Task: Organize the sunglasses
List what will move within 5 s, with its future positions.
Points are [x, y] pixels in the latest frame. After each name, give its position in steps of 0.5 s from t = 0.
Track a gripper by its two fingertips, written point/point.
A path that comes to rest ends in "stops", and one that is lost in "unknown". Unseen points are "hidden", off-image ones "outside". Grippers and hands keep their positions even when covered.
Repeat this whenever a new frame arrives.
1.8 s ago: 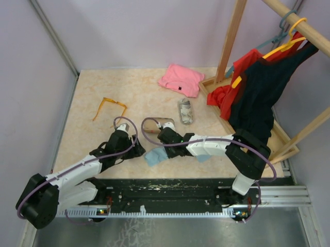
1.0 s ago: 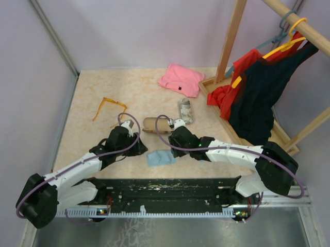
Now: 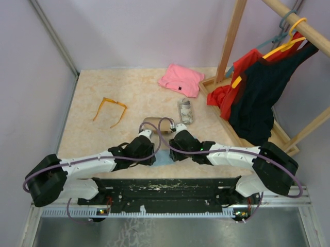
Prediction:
robot's left gripper: [150, 158]/[155, 159] [152, 160]/[157, 161] [153, 160]/[157, 162] [154, 160]/[155, 161] [155, 160]/[155, 160] [155, 155]/[155, 155] [151, 151]/[151, 151] [149, 151]/[149, 151] [149, 150]/[149, 150] stops
robot's right gripper: [170, 155]/[175, 154] [170, 156]/[175, 154] [171, 156]/[176, 154] [172, 157]/[177, 155] [172, 156]/[177, 154] [172, 156]/[177, 154] [170, 157]/[175, 155] [169, 154]/[174, 149] [169, 154]/[171, 150] [167, 157]/[168, 153] [165, 156]/[166, 153]

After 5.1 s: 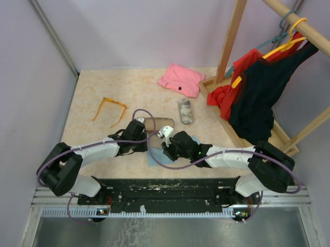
robot's right gripper: [163, 153]/[165, 151] [164, 156]/[167, 155] [162, 159]/[167, 157] [162, 160]/[166, 158] [165, 158]/[165, 158] [165, 156]/[166, 155] [165, 152]/[166, 152] [166, 149]/[167, 148] [167, 145]/[171, 144] [162, 156]/[168, 154] [164, 157]/[168, 155]

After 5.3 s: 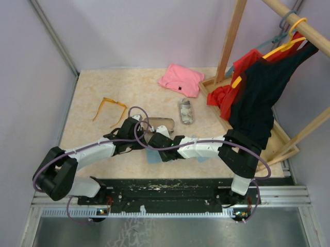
light blue cleaning cloth: [160, 154] [160, 154] [160, 154] [160, 154] [160, 154] [160, 154] [161, 152] [162, 149] stops
robot's right gripper: [165, 157]/[167, 156] [166, 156]/[166, 156] [166, 156]/[166, 156] [166, 156]/[167, 155] [165, 154]/[166, 154] [164, 151]/[165, 151] [168, 144]/[169, 144] [170, 138]/[171, 138] [171, 139]/[171, 139] [174, 143]/[175, 143] [173, 147]/[174, 146]

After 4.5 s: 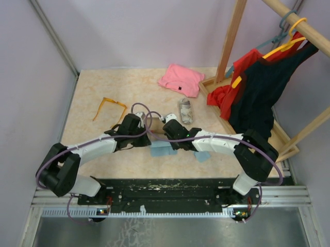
robot's left gripper: [151, 143]/[151, 143] [150, 149]/[150, 149] [151, 150]/[151, 150] [151, 151]/[151, 151] [151, 152]/[151, 152] [150, 152]/[153, 152] [144, 141]/[151, 140] [146, 142]/[153, 142] [148, 145]/[153, 145] stops
robot's right gripper: [174, 143]/[175, 143] [173, 147]/[174, 147] [174, 150]/[174, 149] [175, 151]/[175, 151] [175, 151]/[175, 151] [174, 153]/[177, 151] [174, 137]/[183, 134] [172, 143]/[180, 140] [171, 146]/[178, 143] [172, 144]/[177, 142] [175, 144]/[176, 144]

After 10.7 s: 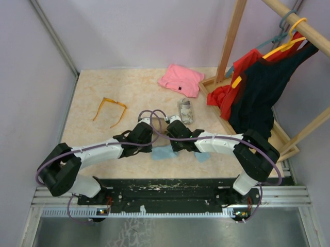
robot's right gripper: [173, 146]/[174, 146] [174, 146]/[174, 146] [175, 147]/[175, 147] [175, 148]/[176, 147] [175, 148]/[176, 147] [175, 148]/[176, 147] [175, 145]/[180, 143] [173, 147]/[178, 144] [174, 146]/[177, 144] [175, 145]/[175, 145] [173, 143]/[174, 143]

